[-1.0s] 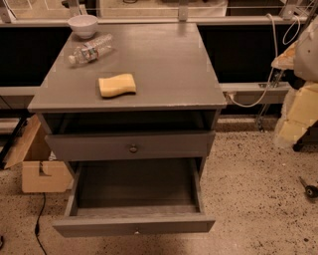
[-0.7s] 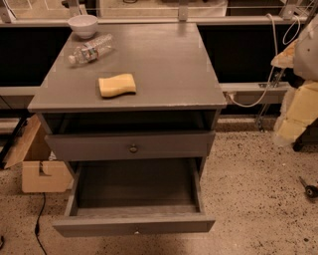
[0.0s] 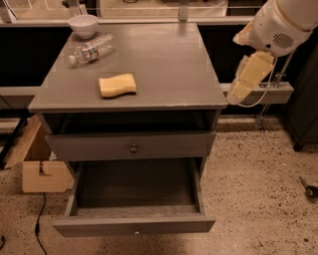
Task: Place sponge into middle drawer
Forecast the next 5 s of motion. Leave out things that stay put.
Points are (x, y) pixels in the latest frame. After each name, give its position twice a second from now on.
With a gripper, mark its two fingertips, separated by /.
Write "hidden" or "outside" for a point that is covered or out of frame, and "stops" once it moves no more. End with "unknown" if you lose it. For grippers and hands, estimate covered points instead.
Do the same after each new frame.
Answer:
yellow sponge: (117, 86) (117, 86) (117, 86) (117, 86) (117, 86) (117, 86) (117, 86) (118, 86) (119, 87) (129, 76) (147, 86)
robot gripper: (232, 102)/(229, 96) (196, 87)/(193, 82) (184, 83)/(180, 78) (162, 86)/(160, 79) (144, 89)/(142, 79) (131, 95)/(130, 81) (124, 98)/(122, 82) (121, 99)/(119, 82) (123, 96)/(122, 82) (132, 86)/(131, 74) (149, 96)/(149, 84)

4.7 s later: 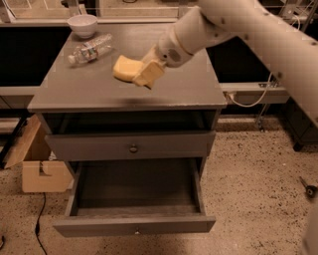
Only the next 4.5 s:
yellow sponge: (134, 72) (153, 93) (162, 105) (164, 125) (164, 169) (163, 172) (159, 182) (155, 188) (152, 190) (150, 191)
robot gripper: (137, 83)/(136, 71) (155, 103)/(156, 91) (162, 115)/(163, 103) (163, 135)/(165, 123) (163, 178)/(165, 167) (162, 182)/(164, 171) (158, 191)/(160, 180) (154, 197)/(156, 187) (151, 198)/(153, 188) (149, 198)/(151, 189)

